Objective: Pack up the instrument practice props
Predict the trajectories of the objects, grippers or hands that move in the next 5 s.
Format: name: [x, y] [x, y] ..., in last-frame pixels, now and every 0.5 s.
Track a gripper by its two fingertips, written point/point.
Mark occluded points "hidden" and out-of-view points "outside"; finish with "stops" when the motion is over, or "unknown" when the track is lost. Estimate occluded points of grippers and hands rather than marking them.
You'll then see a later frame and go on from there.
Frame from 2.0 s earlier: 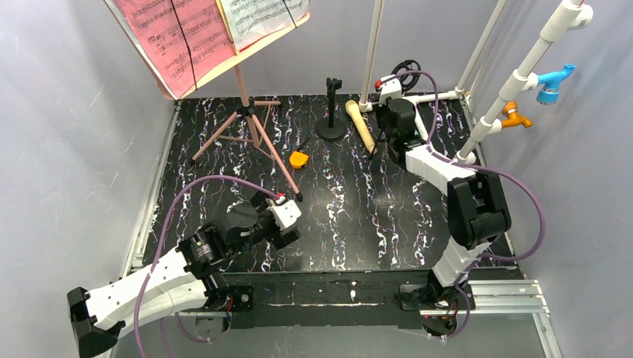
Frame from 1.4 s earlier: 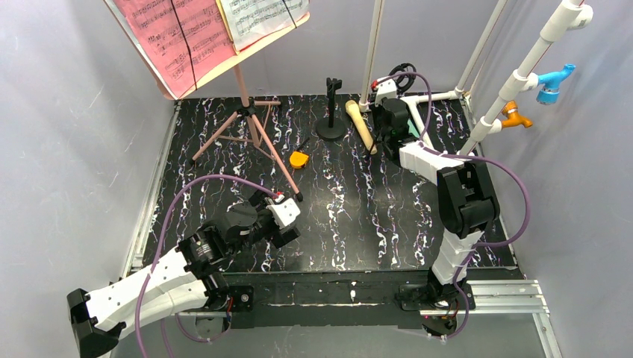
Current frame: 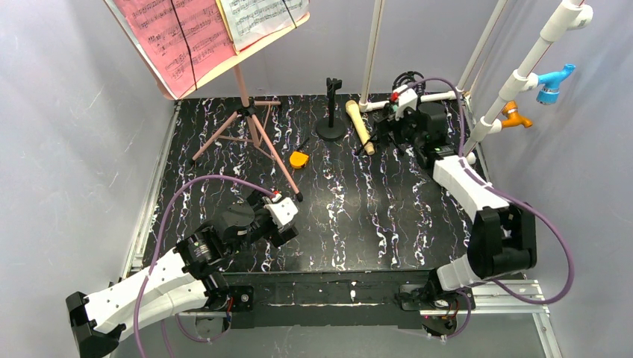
pink tripod music stand: [233, 77] [233, 77] [233, 77] [233, 77] [233, 77] [233, 77] [233, 77] [232, 77] [230, 79] [235, 81] [245, 85]
white music sheet: [263, 19] [263, 19] [263, 19] [263, 19] [263, 19] [263, 19] [263, 19] [261, 19] [260, 20] [267, 24] [281, 27]
white music sheet: hidden hidden hidden hidden hidden hidden hidden hidden [167, 42] [171, 42] [181, 44]
robot's left gripper: [275, 193]/[294, 221] [277, 195]/[295, 223] [276, 201]/[300, 221] [257, 196]/[286, 207] [257, 175]/[284, 169] [262, 156]/[283, 141] [262, 155]/[271, 149] [266, 148]/[268, 147] [267, 151]/[269, 150] [274, 155]/[276, 154] [281, 163]/[283, 162]
robot's right gripper: [376, 131]/[400, 117] [375, 176]/[392, 155] [381, 208]/[394, 183] [387, 214]/[399, 193] stops

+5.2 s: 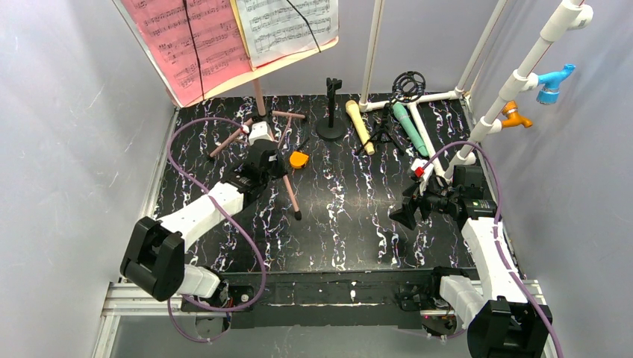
robot's left gripper: [281, 164]/[284, 163] [284, 176]/[287, 176] [277, 188]/[299, 187] [280, 196]/[302, 204] [259, 177]/[281, 197] [229, 139]/[262, 154] [205, 116]/[243, 120] [189, 113]/[231, 114] [183, 113]/[225, 109] [174, 107]/[214, 98] [172, 101]/[210, 90]

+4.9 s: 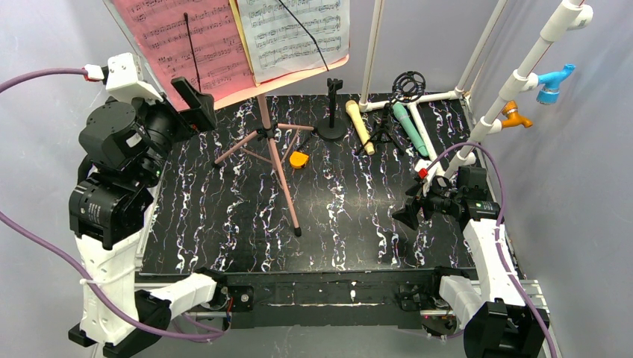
robot's left gripper: [169, 105]/[209, 95] [168, 99]/[205, 87] [164, 97]/[199, 84] [166, 97]/[198, 84] [177, 96]/[198, 86] [170, 96]/[189, 87] [174, 102]/[195, 90] [176, 106]/[196, 94] [183, 107]/[200, 96] stops

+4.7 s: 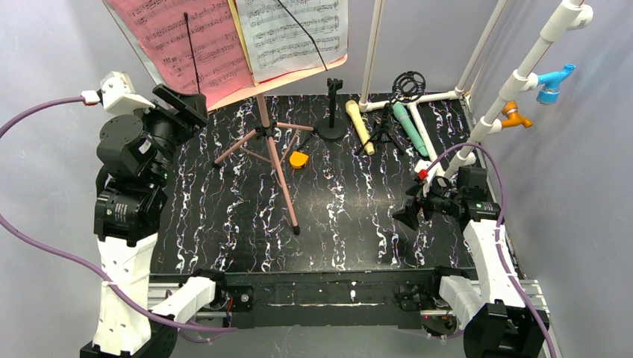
pink music sheet: [184, 48] [184, 48] [184, 48] [184, 48] [184, 48] [184, 48] [184, 49] [185, 50] [194, 55] [178, 61] [161, 72]
white music sheet: [182, 50] [182, 50] [182, 50] [182, 50] [182, 50] [182, 50] [182, 50] [182, 50] [181, 50] [168, 50] [148, 51]
robot's left gripper: [180, 107]/[199, 94] [183, 108]/[199, 93] [182, 109]/[196, 93] [184, 110]/[196, 95] [183, 109]/[192, 95] [186, 106]/[192, 96] [188, 100]/[191, 97] [178, 97]/[179, 97] [149, 108]/[150, 107] [134, 131]/[135, 131] [138, 146]/[139, 146]

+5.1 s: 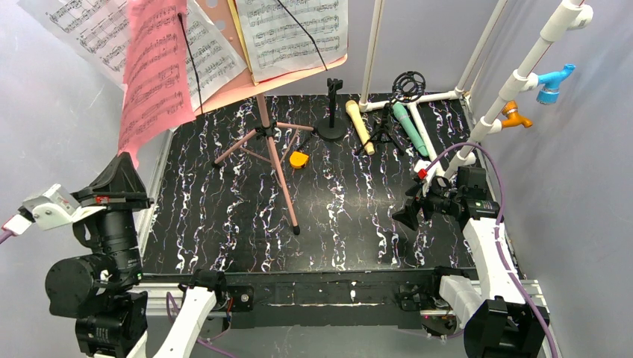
pink music sheet: [156, 75] [181, 107] [196, 175] [236, 226] [292, 228] [293, 260] [289, 267] [286, 257] [285, 248] [281, 248] [282, 243]
robot's left gripper: [122, 151]/[123, 150] [103, 153]/[104, 153] [136, 155]/[138, 155] [239, 168]/[240, 168] [275, 202]/[275, 202] [297, 231]/[298, 231] [283, 232]/[283, 231] [269, 219]/[269, 218] [260, 221]/[260, 220] [254, 222]/[255, 222] [265, 212]/[266, 211]
robot's right gripper: [392, 215]/[405, 193] [392, 215]/[405, 193] [392, 215]/[405, 193] [392, 215]/[404, 194] [391, 216]/[403, 195] [390, 218]/[402, 196] [390, 218]/[401, 197] [390, 219]/[401, 197] [389, 220]/[400, 198] [389, 221]/[399, 198] [381, 231]/[387, 206]

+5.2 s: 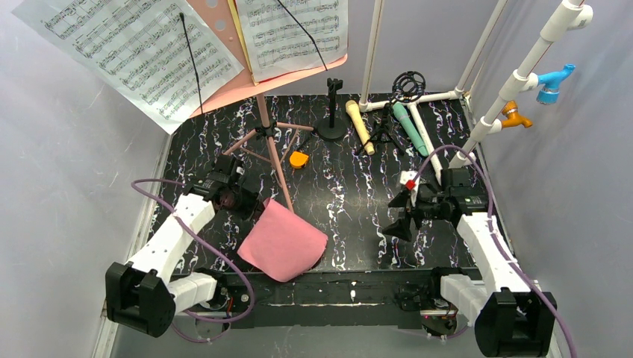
pink music sheet: [283, 241] [294, 235] [304, 235] [312, 235] [311, 241] [311, 243] [314, 244] [314, 244] [315, 244] [318, 235] [324, 228]
robot's left gripper: [265, 212]/[265, 212] [293, 200]/[293, 199] [310, 187]/[311, 187] [304, 187]/[304, 186] [280, 203]/[280, 202] [270, 219]/[281, 200] [270, 235]/[289, 218] [276, 240]/[298, 237] [292, 245]/[294, 245] [308, 223]/[309, 222] [314, 207]/[314, 207]
robot's right gripper: [382, 230]/[388, 206] [377, 250]/[371, 223] [368, 232]/[363, 204] [364, 232]/[363, 207] [366, 245]/[366, 221] [367, 241]/[368, 217] [367, 241]/[368, 217] [367, 242]/[368, 218] [368, 242]/[369, 217] [378, 231]/[376, 202] [379, 231]/[372, 199]

